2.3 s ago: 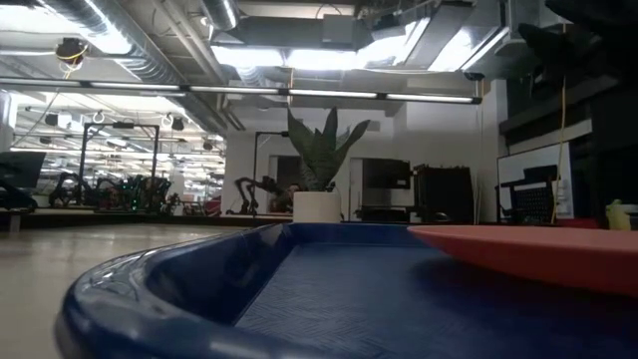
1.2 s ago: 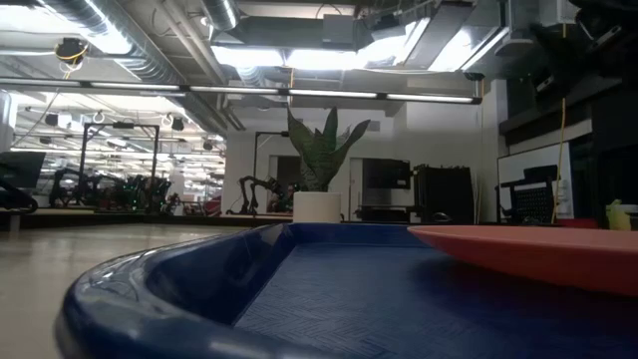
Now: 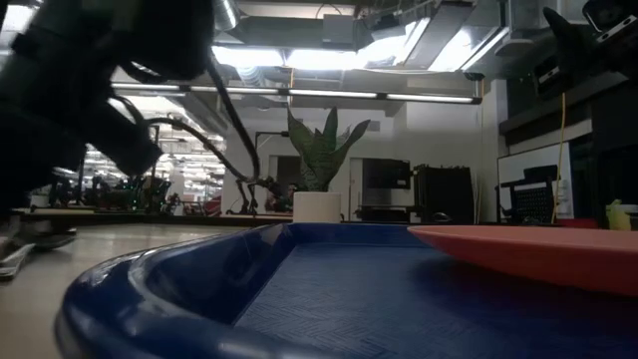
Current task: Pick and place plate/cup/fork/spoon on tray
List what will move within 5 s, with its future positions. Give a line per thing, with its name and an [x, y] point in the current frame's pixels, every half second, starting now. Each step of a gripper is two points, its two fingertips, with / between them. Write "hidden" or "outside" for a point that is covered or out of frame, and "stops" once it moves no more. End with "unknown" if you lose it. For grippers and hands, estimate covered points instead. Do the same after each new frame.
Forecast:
metal spoon: [22, 253] [64, 252] [100, 254] [125, 254] [177, 251] stops
fork with wooden handle: [10, 241] [47, 246] [85, 248] [106, 251] [162, 253] stops
robot's left gripper: outside [49, 259]/[50, 261] [122, 252]/[123, 253] [81, 255]/[82, 256] [97, 251]/[98, 251] [54, 138]/[53, 138] [154, 52]/[154, 52] [161, 121]/[161, 121] [170, 131]/[170, 131] [155, 170]/[155, 170] [153, 124]/[152, 124]
robot's right gripper: outside/[547, 24] outside/[547, 24] outside/[547, 25] outside/[553, 21] outside/[551, 29] outside/[551, 28] outside/[549, 26] outside/[550, 19] outside/[552, 11] outside/[552, 11] outside/[555, 2]

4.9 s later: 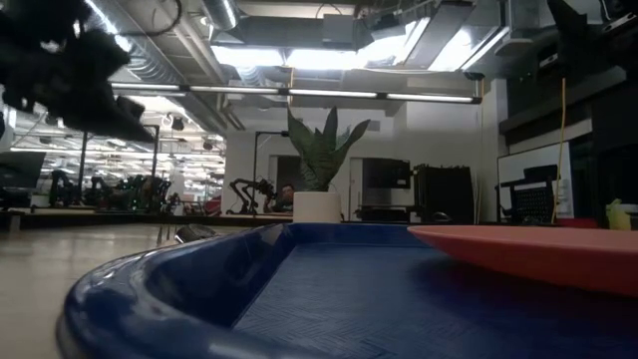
robot's left gripper: [153, 139]/[153, 139] [152, 113]/[152, 113] [160, 106]/[159, 105] [160, 105]/[159, 104] [159, 90]/[158, 89] stops
robot's right gripper: outside/[552, 11] outside outside outside outside outside/[229, 16] [180, 77]/[208, 102] [190, 161]/[228, 180] [181, 122]/[219, 145] [159, 127]/[201, 148] [185, 177]/[227, 191]

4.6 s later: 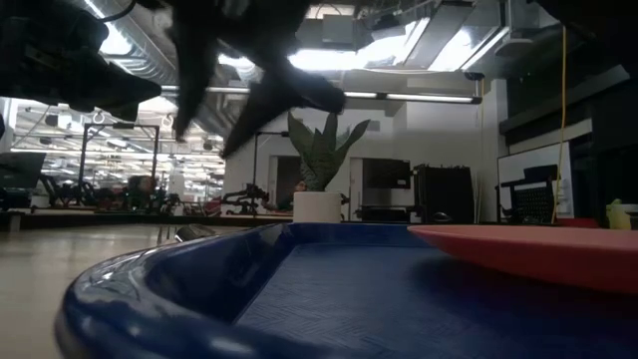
metal spoon: [177, 251] [177, 251] [177, 251] [179, 251] hidden hidden [207, 247] [211, 246] stops
robot's right gripper: [182, 144]/[224, 162] [182, 184]/[225, 198] [170, 209]/[214, 222] [154, 235]/[198, 248] [132, 243]/[179, 259] [144, 250]/[184, 264] [159, 252]/[173, 257] [168, 175]/[178, 180] [233, 146]/[233, 146] [124, 139]/[138, 147] [119, 138]/[133, 144]

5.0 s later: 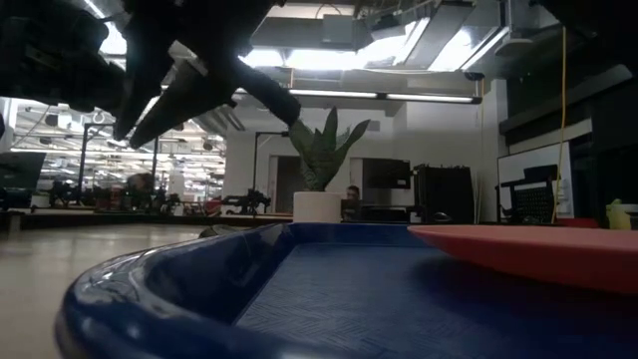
robot's left gripper: [159, 91]/[158, 90] [159, 91]/[158, 90] [159, 91]/[158, 90] [160, 91]/[159, 90] [160, 91]/[159, 90] [164, 89]/[163, 89] [165, 79]/[164, 77] [164, 52]/[163, 50] [164, 51]/[163, 49] [164, 14]/[163, 11] [208, 7]/[208, 5]
robot's right gripper: [119, 138]/[133, 144] outside outside outside outside [539, 14]/[532, 20] [545, 72]/[538, 76] [528, 126]/[523, 129] [520, 128]/[515, 130] stops

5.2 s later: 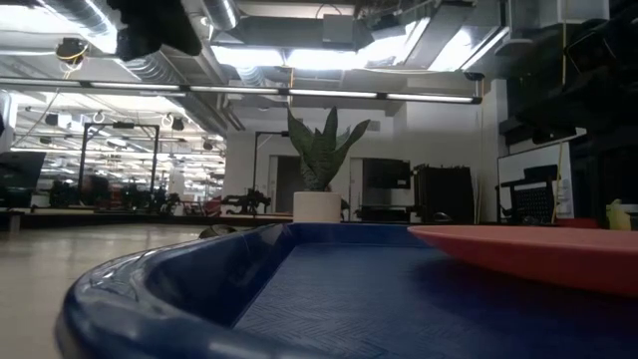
fork with wooden handle: hidden hidden hidden hidden hidden hidden hidden [16, 245] [31, 249] [45, 250] [50, 249]
robot's left gripper: [202, 52]/[203, 50] [179, 52]/[181, 50] [44, 87]/[49, 85] outside outside outside outside outside [54, 255]/[58, 255] [82, 165]/[85, 165] [75, 131]/[78, 129]

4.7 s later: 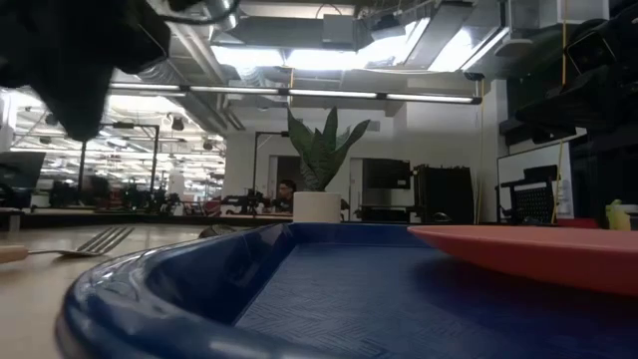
robot's left gripper: [86, 138]/[89, 137] [140, 131]/[143, 130] [136, 140]/[141, 138] outside outside outside/[46, 242] outside/[29, 260] outside/[29, 260] outside/[28, 261] outside [1, 262]/[9, 262]

